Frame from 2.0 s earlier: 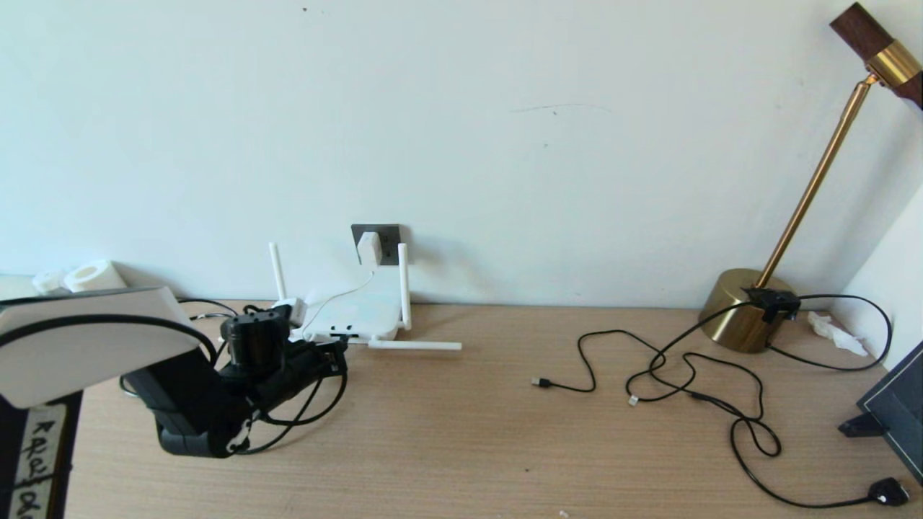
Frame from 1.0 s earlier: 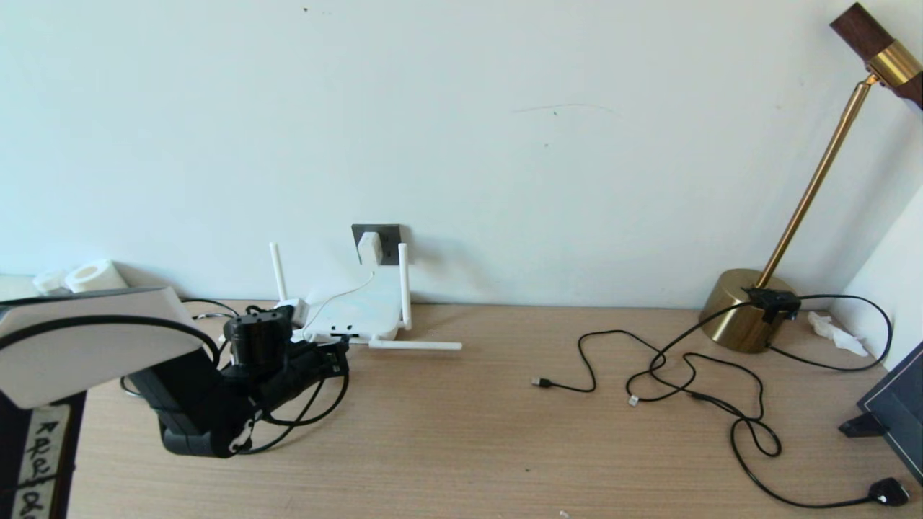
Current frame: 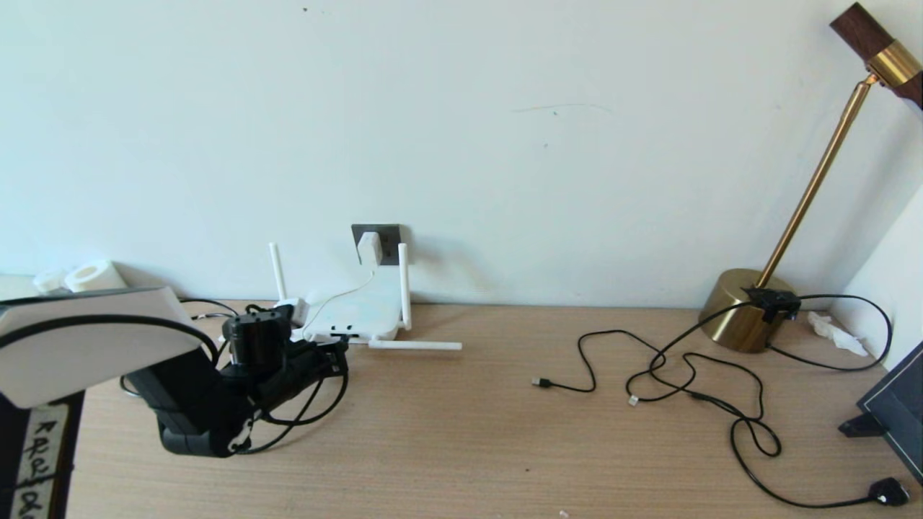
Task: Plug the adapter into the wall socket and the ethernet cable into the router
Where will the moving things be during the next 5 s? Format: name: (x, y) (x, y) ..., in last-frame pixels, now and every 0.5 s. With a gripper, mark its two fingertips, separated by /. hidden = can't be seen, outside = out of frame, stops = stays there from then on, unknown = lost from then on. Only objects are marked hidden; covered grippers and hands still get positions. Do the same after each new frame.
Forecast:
black ethernet cable: (303, 414) (298, 412) (296, 412) (290, 423) (285, 423) (280, 420) stops
black robot gripper: (339, 343)/(348, 346) (337, 342)/(346, 345) (335, 342)/(343, 345) (330, 352)/(339, 355) (327, 352)/(335, 355) (320, 347)/(329, 350) stops

